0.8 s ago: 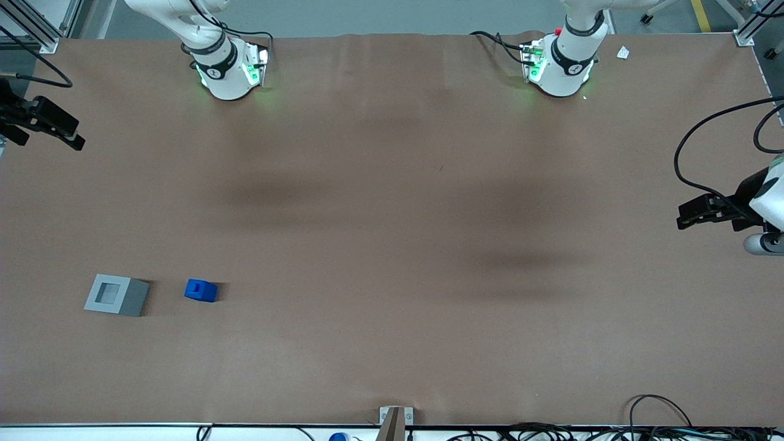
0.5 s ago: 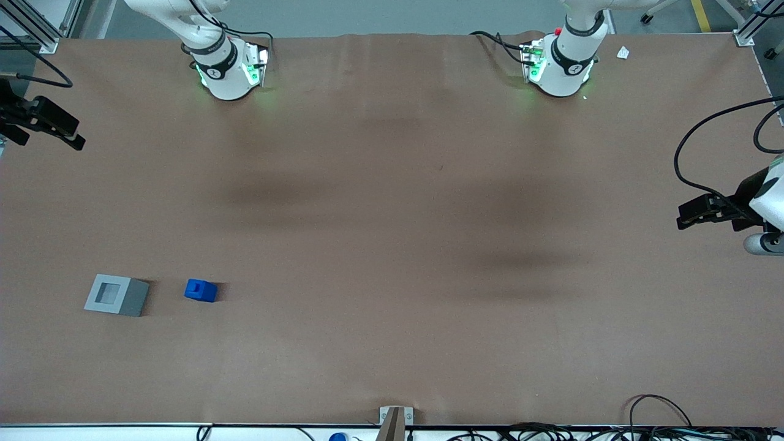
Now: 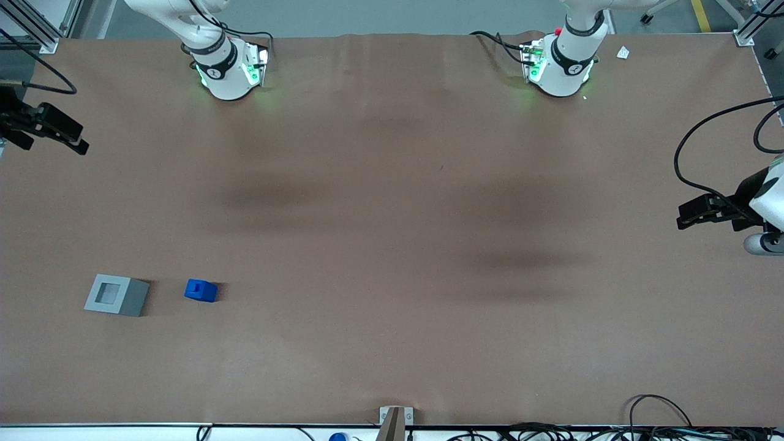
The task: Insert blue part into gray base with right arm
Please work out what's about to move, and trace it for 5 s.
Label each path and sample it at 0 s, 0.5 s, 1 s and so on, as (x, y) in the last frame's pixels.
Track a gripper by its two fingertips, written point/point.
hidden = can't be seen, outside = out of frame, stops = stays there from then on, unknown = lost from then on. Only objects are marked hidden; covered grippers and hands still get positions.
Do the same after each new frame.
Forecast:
small blue block: (201, 290) (201, 290) (201, 290) (201, 290) (201, 290) (201, 290) (201, 291) (201, 291) (201, 292) (199, 292) (185, 293)
gripper: (36, 148)/(86, 152) (73, 194)/(118, 198) (103, 235)/(142, 240) (141, 267)/(173, 272) (171, 294)/(202, 298) (175, 293)/(207, 296) (176, 287)/(208, 290) (179, 286)/(209, 289) (183, 286)/(211, 288) (190, 287)/(207, 288) (180, 290)/(197, 292)

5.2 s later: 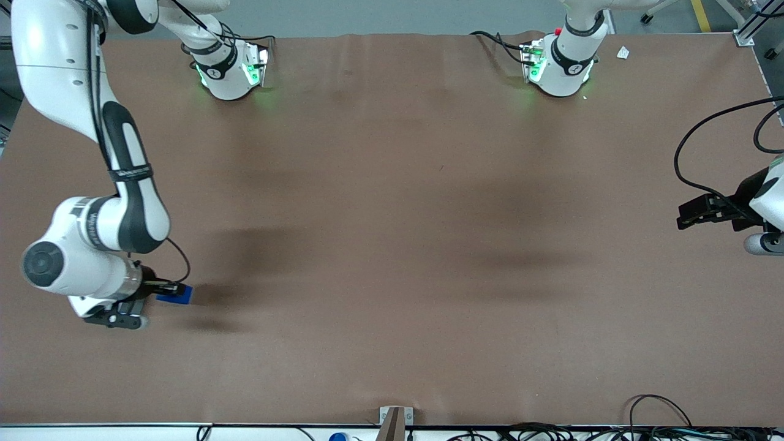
small blue block: (175, 293) (123, 293) (107, 290) stops
gripper: (165, 289)/(182, 291) (111, 288)/(130, 291) (96, 286)/(115, 288) (85, 285)/(104, 286) (86, 284)/(105, 286) (86, 286)/(104, 288) (90, 287)/(108, 289) (93, 287)/(111, 289) (84, 286)/(116, 290) (73, 290)/(109, 293) (40, 262)/(83, 263)

